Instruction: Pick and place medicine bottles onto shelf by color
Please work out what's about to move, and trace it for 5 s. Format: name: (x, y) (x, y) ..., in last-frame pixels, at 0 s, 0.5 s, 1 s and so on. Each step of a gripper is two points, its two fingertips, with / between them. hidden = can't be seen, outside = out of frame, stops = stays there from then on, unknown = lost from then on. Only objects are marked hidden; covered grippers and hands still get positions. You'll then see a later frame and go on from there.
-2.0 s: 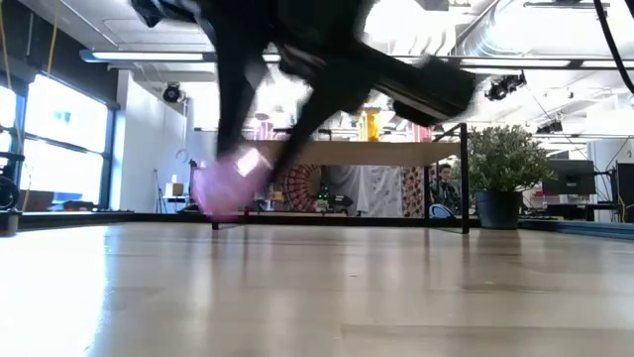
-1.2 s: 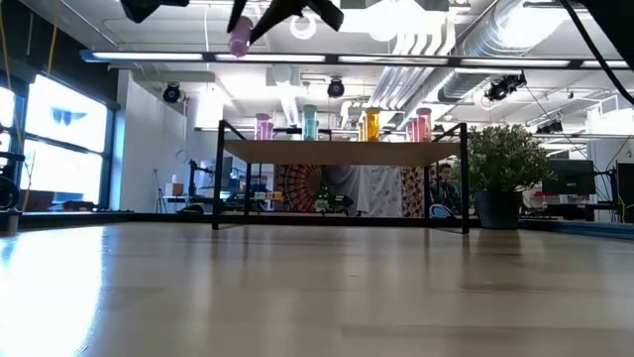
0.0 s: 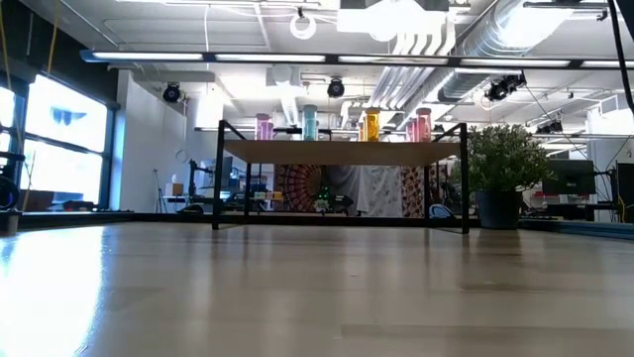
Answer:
purple medicine bottle: hidden hidden hidden hidden hidden hidden hidden (266, 43) (262, 72) (256, 104) (258, 116)
robot's left gripper: outside outside outside outside outside outside outside (279, 9)/(286, 3) (262, 81)/(271, 79) (252, 105)/(262, 104) (255, 118)/(264, 117)

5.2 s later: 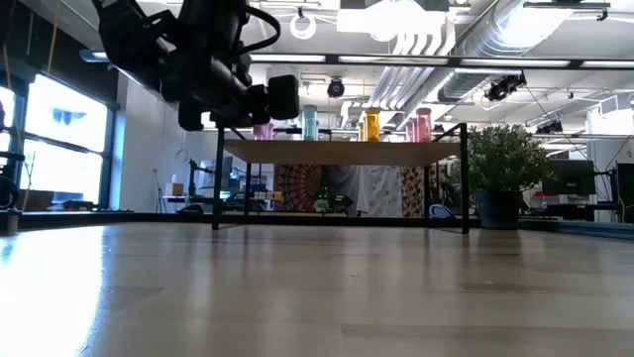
robot's left gripper: (254, 120)/(264, 120) (256, 129)/(265, 128) (255, 129)/(266, 128) (253, 128)/(271, 127) (251, 117)/(268, 116) (254, 113)/(272, 112) (247, 68)/(263, 63) (227, 11)/(239, 2) (233, 48)/(240, 40) (236, 64)/(244, 57) (235, 62)/(243, 56)
robot's right gripper: outside outside outside outside outside outside outside outside (359, 0)/(366, 13) (409, 60)/(416, 65) (408, 90)/(416, 96)

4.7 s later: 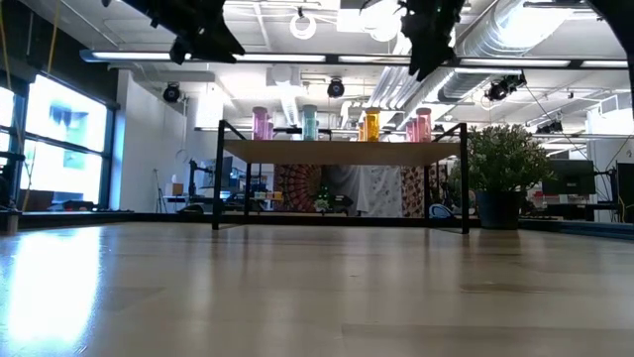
robot's left gripper: (237, 61)/(244, 55) (235, 62)/(243, 56) (235, 62)/(243, 56) (235, 63)/(243, 56) (235, 63)/(243, 56) (240, 75)/(245, 71) (251, 85)/(253, 80) (257, 104)/(260, 100) (258, 114)/(261, 110) stops
robot's right gripper: (411, 76)/(418, 82) (409, 101)/(417, 108) (407, 120)/(414, 126) (405, 123)/(413, 128) (408, 125)/(415, 129) (388, 93)/(396, 97) (388, 78)/(397, 83) stops

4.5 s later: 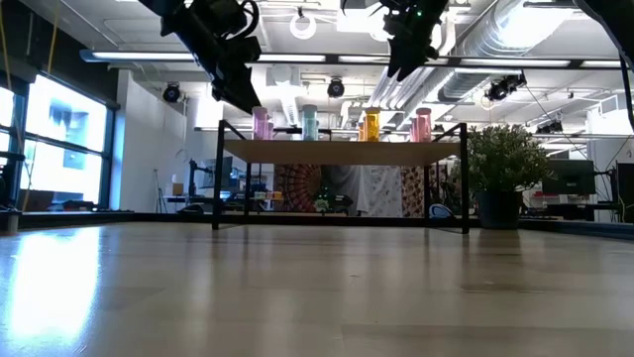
robot's left gripper: (257, 115)/(260, 112) (256, 116)/(259, 113) (252, 95)/(257, 90) (246, 37)/(245, 22) (203, 38)/(197, 19) (174, 49)/(165, 30) (177, 82)/(171, 66) (177, 117)/(176, 103) stops
robot's right gripper: (388, 79)/(397, 83) (388, 79)/(397, 83) (387, 76)/(395, 81) (360, 41)/(365, 54) outside/(345, 15) outside outside outside outside (477, 18)/(473, 40) (497, 48)/(489, 71)

